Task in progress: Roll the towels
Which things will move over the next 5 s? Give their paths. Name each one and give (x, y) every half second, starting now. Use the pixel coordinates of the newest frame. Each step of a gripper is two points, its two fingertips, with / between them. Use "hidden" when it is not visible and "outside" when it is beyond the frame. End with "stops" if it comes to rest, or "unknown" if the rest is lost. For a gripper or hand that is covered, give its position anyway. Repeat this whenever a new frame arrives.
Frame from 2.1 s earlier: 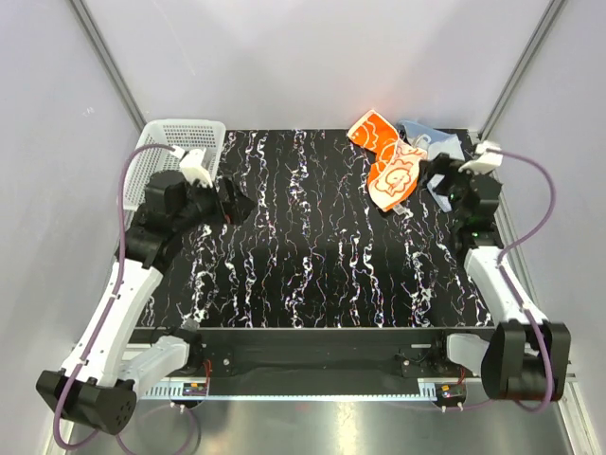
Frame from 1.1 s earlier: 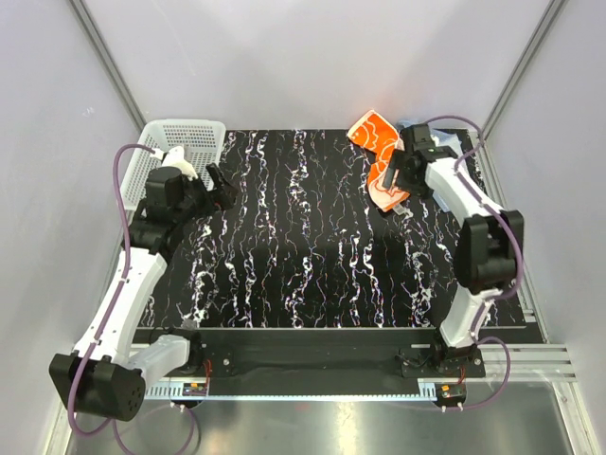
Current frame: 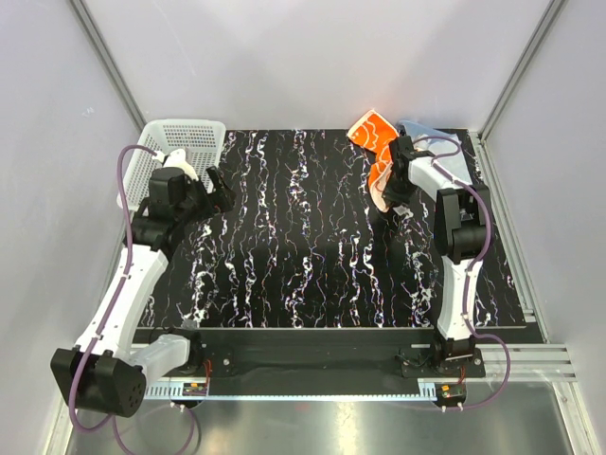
orange patterned towel: (388, 161) (371, 197) (364, 246) (365, 248) (365, 248) (361, 249) (338, 255) (317, 258) stops
robot's left gripper: (204, 204)/(234, 194) (205, 203)/(235, 195) (261, 185)/(291, 186) (320, 173)/(347, 178) (327, 189)/(349, 192) (341, 193)/(341, 193) (267, 205)/(278, 203) (247, 215)/(270, 212) (264, 212)/(279, 213) stops
robot's right gripper: (389, 207)/(389, 207) (348, 252)/(348, 252) (363, 323)/(363, 323) (376, 319)/(376, 319) (376, 322)/(376, 322) (376, 322)/(376, 322) (378, 317)/(378, 317) (371, 319)/(371, 319) (366, 319)/(366, 319) (361, 316)/(361, 316) (361, 316)/(361, 316)

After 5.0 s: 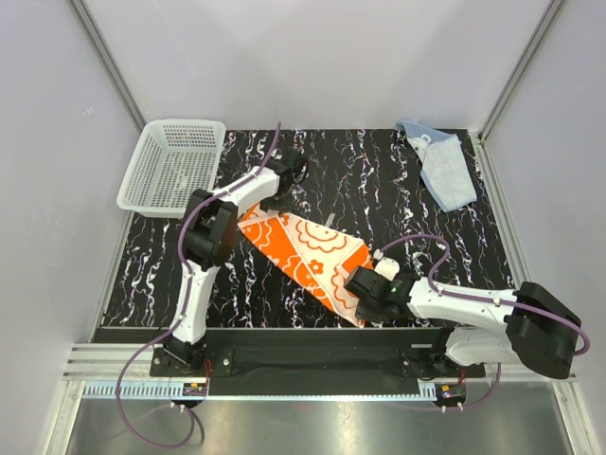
orange patterned towel: (312, 258) (311, 257) (311, 257) (310, 256) (311, 256) (314, 238) (307, 180) (314, 225) (308, 231) stops
robot's left gripper: (267, 211)/(279, 212) (269, 213)/(275, 213) (270, 213)/(273, 214) (270, 211)/(271, 211) (259, 206)/(260, 206) (248, 195)/(249, 195) (260, 115)/(260, 115) (238, 223)/(239, 223) (231, 251)/(240, 249) (226, 266)/(238, 263) (230, 274)/(238, 272)
robot's right gripper: (361, 316)/(361, 316) (361, 316)/(361, 316) (361, 315)/(361, 315) (360, 315)/(360, 315) (363, 313)/(363, 313) (370, 243)/(370, 243) (385, 160)/(385, 160) (386, 250)/(387, 250) (385, 240)/(398, 249) (336, 212)/(352, 213) (338, 224)/(348, 224)

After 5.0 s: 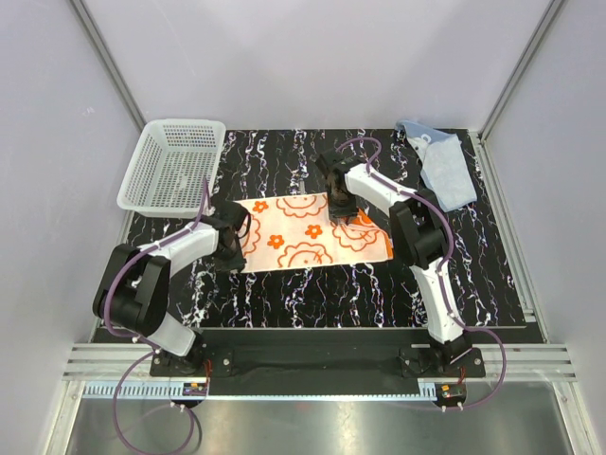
orange patterned towel: (307, 233) (307, 233) (310, 231) (316, 229) (322, 227) stops
robot's left gripper: (231, 273)/(237, 272) (233, 271)/(233, 271) (233, 271)/(233, 271) (233, 271)/(233, 271) (232, 271)/(235, 270) (225, 262)/(237, 258) (227, 263)/(238, 259) (232, 256)/(243, 252) (231, 254)/(241, 250) (238, 247)/(238, 247) (238, 248)/(238, 248)
robot's right gripper: (339, 224)/(347, 224) (338, 224)/(353, 222) (348, 214)/(349, 214) (385, 204)/(385, 204) (391, 198)/(417, 199) (387, 228)/(413, 236) (376, 236)/(398, 248) (376, 238)/(398, 249) (376, 238)/(398, 250) (381, 240)/(404, 251) (393, 250)/(410, 260)

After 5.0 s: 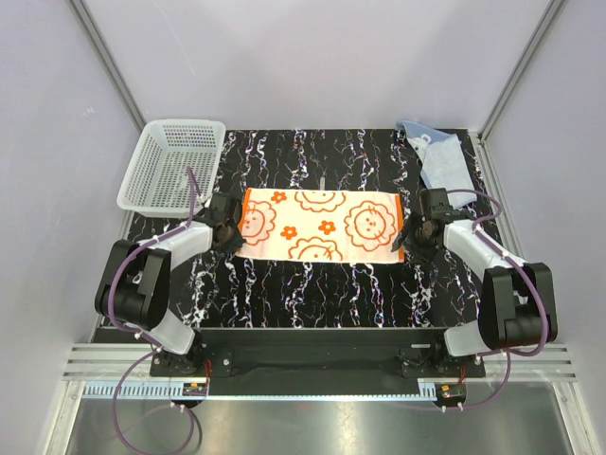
orange patterned towel: (321, 227) (321, 229) (322, 236) (320, 246) (320, 240) (319, 231) (320, 226) (320, 220) stops
robot's left gripper: (238, 248)/(238, 248) (238, 248)/(238, 248) (236, 262)/(236, 262) (230, 268)/(230, 268) (234, 241)/(234, 241) (237, 222)/(237, 222) (239, 216)/(239, 216) (238, 210)/(238, 210) (234, 209)/(242, 205) (220, 197)/(243, 186) (222, 243)/(245, 233)
robot's right gripper: (394, 250)/(410, 261) (399, 257)/(402, 259) (404, 261)/(404, 261) (405, 275)/(405, 275) (401, 236)/(401, 236) (396, 220)/(396, 220) (398, 217)/(398, 217) (397, 209)/(397, 209) (392, 199)/(405, 207) (399, 183)/(422, 197) (393, 218)/(412, 229)

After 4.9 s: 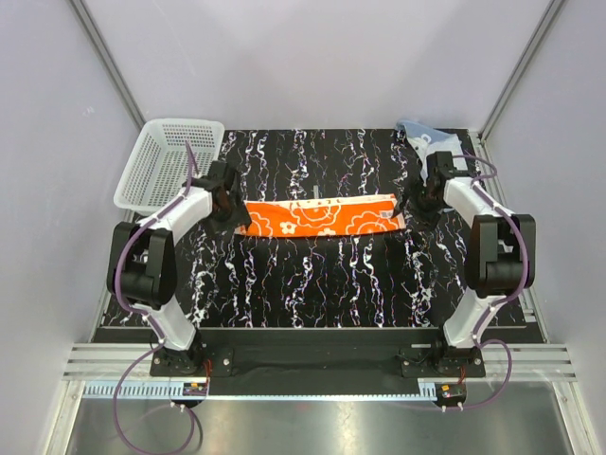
orange patterned towel: (320, 216) (319, 216) (319, 217) (319, 218) (319, 219) (317, 227) (315, 240) (315, 244) (315, 244) (317, 244) (329, 245)
robot's left gripper: (222, 239)/(245, 229) (225, 244)/(247, 235) (234, 237)/(238, 235) (222, 243)/(241, 235) (229, 232)/(246, 225) (236, 232)/(237, 231) (224, 264)/(237, 259) (217, 260)/(246, 249) (206, 249)/(238, 242) stops
robot's right gripper: (393, 217)/(413, 229) (392, 222)/(406, 231) (398, 226)/(399, 227) (399, 231)/(400, 232) (399, 231)/(401, 232) (399, 234)/(400, 235) (398, 253)/(409, 261) (405, 251)/(417, 261) (401, 256)/(409, 263) (400, 253)/(404, 256) (419, 254)/(419, 254)

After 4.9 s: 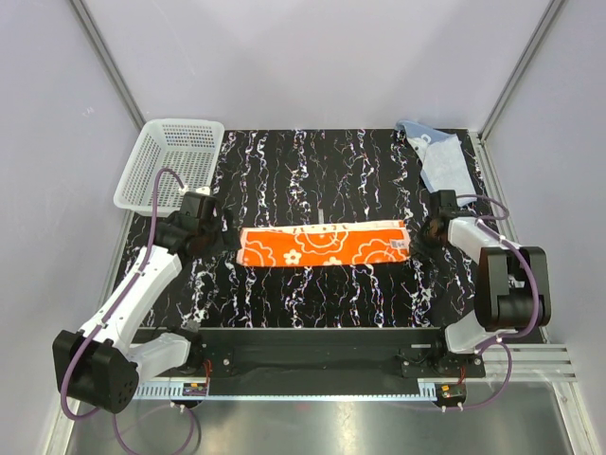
orange patterned towel: (324, 245) (353, 246) (343, 243) (332, 241) (326, 244) (320, 248) (317, 248) (317, 248) (317, 248) (320, 251) (323, 254)
robot's left gripper: (206, 251)/(237, 244) (207, 253)/(238, 246) (207, 252)/(238, 245) (207, 252)/(238, 245) (207, 252)/(238, 245) (207, 252)/(238, 245) (207, 252)/(238, 245) (208, 253)/(239, 247) (239, 248)/(269, 245) (255, 246)/(283, 244) (293, 229)/(309, 230)
robot's right gripper: (411, 255)/(411, 255) (441, 238)/(441, 238) (383, 207)/(383, 207) (333, 207)/(333, 207) (312, 226)/(312, 226) (294, 248)/(294, 248) (273, 260)/(296, 257) (322, 234)/(350, 237) (354, 265)/(374, 272) (356, 268)/(361, 269) (360, 274)/(365, 276)

